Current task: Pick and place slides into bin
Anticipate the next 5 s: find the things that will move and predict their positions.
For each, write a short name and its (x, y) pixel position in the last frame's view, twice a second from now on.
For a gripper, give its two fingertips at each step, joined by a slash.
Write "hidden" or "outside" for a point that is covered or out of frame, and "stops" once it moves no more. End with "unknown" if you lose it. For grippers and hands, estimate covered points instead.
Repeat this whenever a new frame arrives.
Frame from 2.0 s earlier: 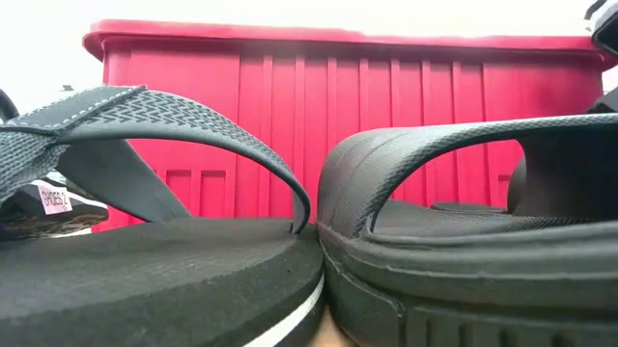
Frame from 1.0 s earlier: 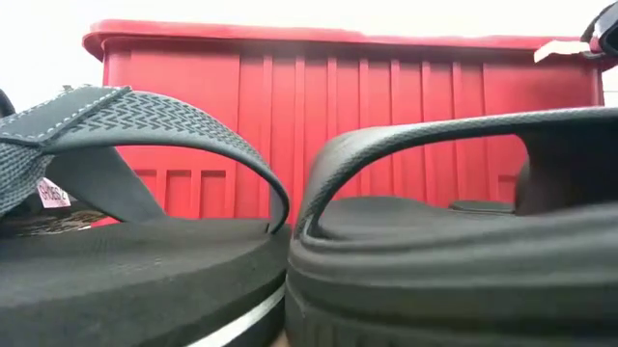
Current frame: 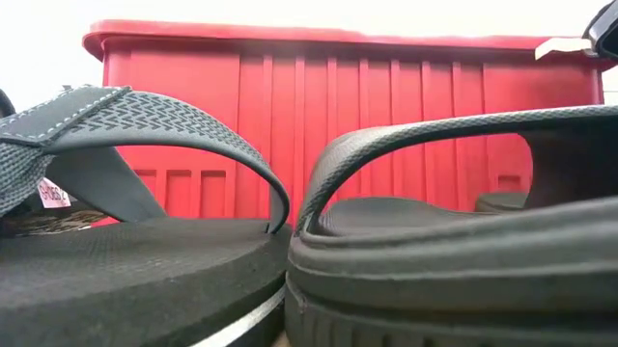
black slide sandal: (564, 210) (568, 200) (559, 141) (550, 82) (541, 23) hidden hidden hidden (421, 31) hidden hidden
right gripper: outside outside outside outside outside outside outside outside (432, 27)/(439, 31) (450, 96)/(460, 98) (469, 145)/(481, 145)

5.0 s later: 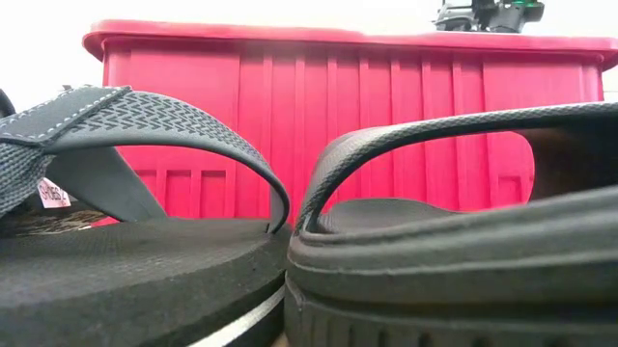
right gripper: (469, 145)/(481, 145) (471, 151)/(486, 151) (467, 154)/(495, 154) (460, 156)/(504, 156) (462, 147)/(506, 147) (468, 118)/(511, 118) (473, 94)/(516, 94) outside outside outside outside

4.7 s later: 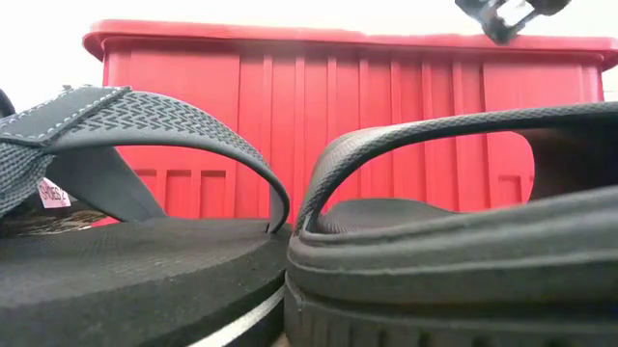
black slide sandal: (458, 237) (458, 237) (458, 237) (458, 240) (467, 241) (485, 105) (512, 24) hidden hidden hidden hidden
right gripper: outside outside (570, 169)/(614, 159) (591, 172)/(616, 166) outside outside outside outside outside (427, 92)/(436, 92) (417, 132)/(428, 132)

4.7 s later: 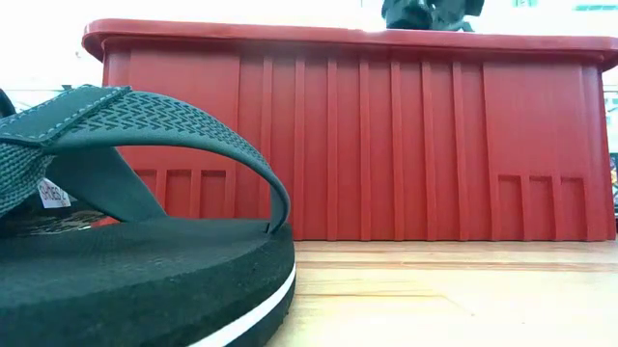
right gripper: (421, 120)/(431, 120) (415, 139)/(425, 139) (409, 158)/(420, 158) (404, 169)/(418, 169) (399, 169)/(424, 169) (393, 169)/(430, 169) (394, 165)/(435, 165) (406, 141)/(448, 141) (427, 106)/(468, 106) (446, 106)/(486, 106) (460, 136)/(501, 136)

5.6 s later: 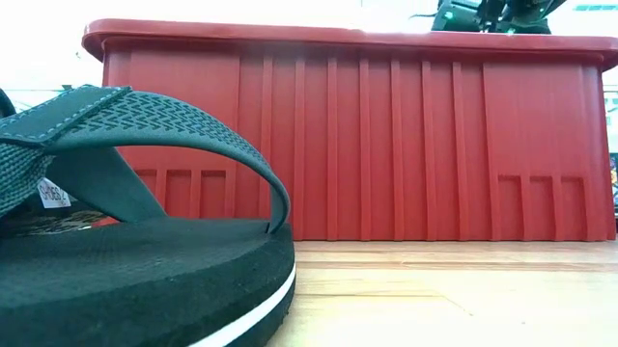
right gripper: (471, 166)/(510, 166) (477, 169)/(508, 169) (481, 158)/(505, 158) (485, 146)/(501, 146) (483, 139)/(496, 139) (472, 137)/(486, 137) (459, 130)/(482, 130) (434, 96)/(471, 101) (432, 35)/(469, 44) outside outside

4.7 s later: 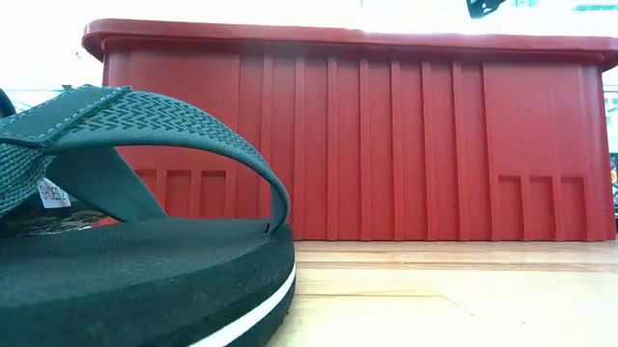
black sandal with white label: (43, 206) (43, 206) (43, 206) (41, 197) (49, 108) (66, 2) hidden hidden hidden hidden hidden
flip-flop with grey straps: (135, 236) (135, 236) (135, 236) (136, 236) (145, 236) (156, 236) stops
left gripper: outside outside outside outside outside outside outside outside (251, 92)/(261, 92) (257, 130)/(267, 130) (258, 159)/(272, 159)

